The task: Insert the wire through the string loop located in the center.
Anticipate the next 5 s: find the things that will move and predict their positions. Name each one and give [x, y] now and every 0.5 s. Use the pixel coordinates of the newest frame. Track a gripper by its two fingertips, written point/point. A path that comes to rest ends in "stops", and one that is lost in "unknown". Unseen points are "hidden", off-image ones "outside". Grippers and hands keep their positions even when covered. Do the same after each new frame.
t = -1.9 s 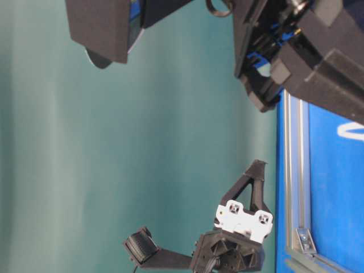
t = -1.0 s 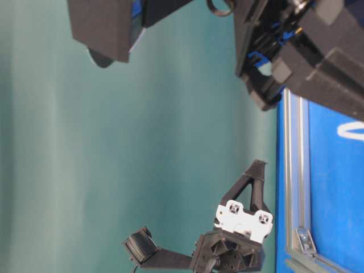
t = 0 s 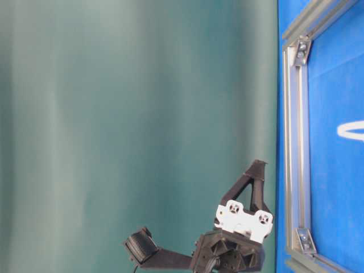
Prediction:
black USB wire: hidden hidden [355, 81] [354, 82] [353, 84] [353, 84] [355, 93] [359, 120] [359, 139] [357, 141] [356, 142]
left gripper: [261, 160]/[264, 162] [261, 160]/[264, 162] [261, 160]/[264, 162] [261, 160]/[264, 162] [261, 160]/[264, 162] [261, 160]/[264, 162] [261, 160]/[264, 162] [262, 161]/[265, 163] [265, 161]/[268, 163] [271, 158]/[275, 160] [292, 153]/[297, 156]
right gripper: outside outside [347, 40]/[354, 35] [346, 40]/[353, 36] [344, 42]/[351, 37] [344, 42]/[351, 37] [347, 53]/[354, 48] [354, 89]/[361, 86] [356, 120]/[363, 117] [353, 122]/[361, 119] [352, 123]/[359, 121]

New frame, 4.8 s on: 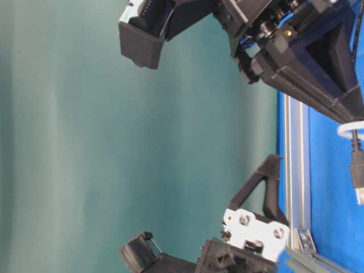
black USB wire: [356, 142] [356, 142] [356, 142] [356, 142] [356, 142] [356, 142] [356, 142] [356, 142] [356, 144] [356, 145] [356, 159]
left gripper: [276, 155]/[280, 157] [314, 151]/[320, 154] [329, 154]/[336, 158] [330, 159]/[357, 163] [336, 161]/[363, 164] [356, 162]/[363, 165] [358, 158]/[363, 161] [359, 155]/[363, 158] [360, 156]/[363, 159] [361, 158]/[363, 161] [359, 184]/[363, 187]
right gripper: [352, 123]/[359, 121] [352, 123]/[359, 121] [352, 123]/[359, 121] [352, 123]/[359, 121] [352, 123]/[359, 121] [352, 123]/[359, 121] [352, 123]/[359, 121] [352, 123]/[359, 120] [347, 125]/[361, 116] [341, 127]/[363, 112] [337, 129]/[363, 109]

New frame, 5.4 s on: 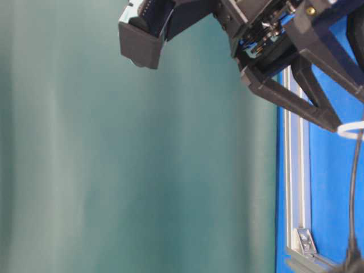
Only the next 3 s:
right gripper: [337, 129]/[363, 109] [337, 129]/[363, 109] [337, 129]/[363, 109] [327, 126]/[361, 108] [317, 123]/[358, 106] [289, 117]/[326, 99] [272, 113]/[306, 94]

